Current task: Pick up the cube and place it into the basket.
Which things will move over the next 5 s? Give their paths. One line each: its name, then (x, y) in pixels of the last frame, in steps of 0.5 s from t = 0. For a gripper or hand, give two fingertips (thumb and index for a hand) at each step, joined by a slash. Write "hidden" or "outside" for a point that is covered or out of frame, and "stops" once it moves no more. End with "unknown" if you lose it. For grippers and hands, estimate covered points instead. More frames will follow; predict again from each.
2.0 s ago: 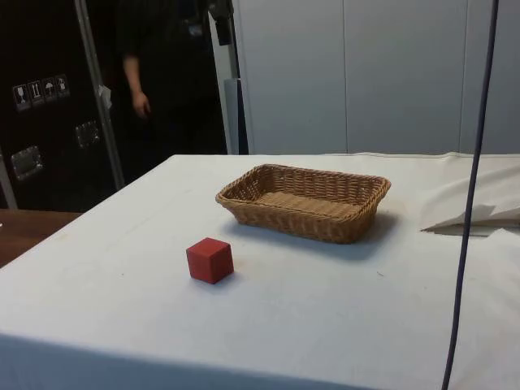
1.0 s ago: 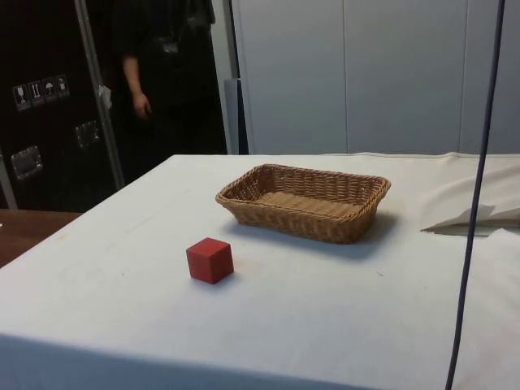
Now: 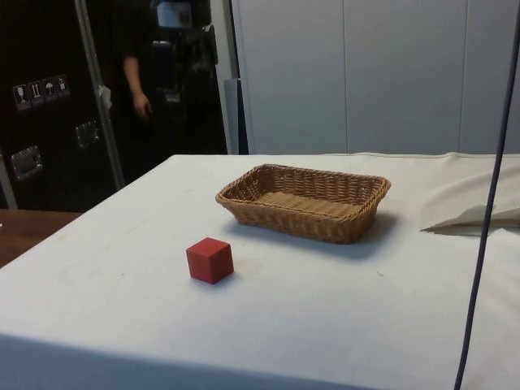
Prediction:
red cube: (210, 260) (210, 260) (210, 260) (210, 260) (210, 260) (210, 260) (211, 259) (212, 258) (215, 240) (216, 209) (215, 176)
robot gripper: (175, 117)/(202, 97) (178, 151)/(206, 130) (182, 185)/(209, 162) (189, 214)/(218, 189) (190, 239)/(223, 212) (190, 260)/(226, 232) (198, 269)/(223, 246) (201, 270)/(222, 248) (205, 251)/(225, 229) (206, 220)/(225, 199) (206, 187)/(224, 168)

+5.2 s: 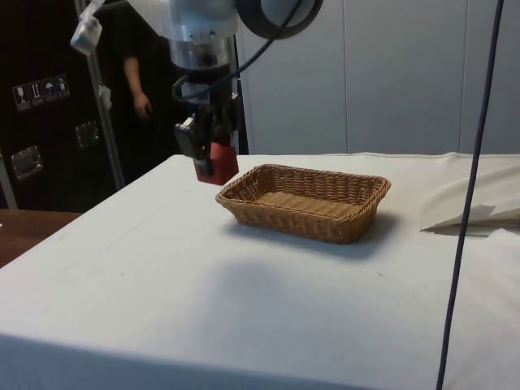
red cube: (215, 163) (233, 147) (251, 132) (263, 131) (268, 132) (275, 144) (284, 158) (296, 180) (297, 193) stops
robot gripper: (206, 174)/(223, 155) (224, 158)/(240, 140) (242, 143)/(257, 124) (255, 142)/(269, 123) (261, 142)/(275, 124) (269, 152)/(282, 135) (277, 166)/(289, 149) (289, 188)/(301, 171) (291, 200)/(304, 183) (286, 201)/(307, 178) (281, 182)/(304, 162)
human hand: (151, 112)/(148, 119) (151, 112)/(148, 119) (152, 112)/(148, 119) (152, 112)/(148, 119) (152, 111)/(148, 118) (152, 111)/(148, 118) (152, 111)/(149, 118) (155, 106)/(150, 113) (167, 98)/(166, 105) (168, 83)/(170, 89) (169, 79)/(167, 86)

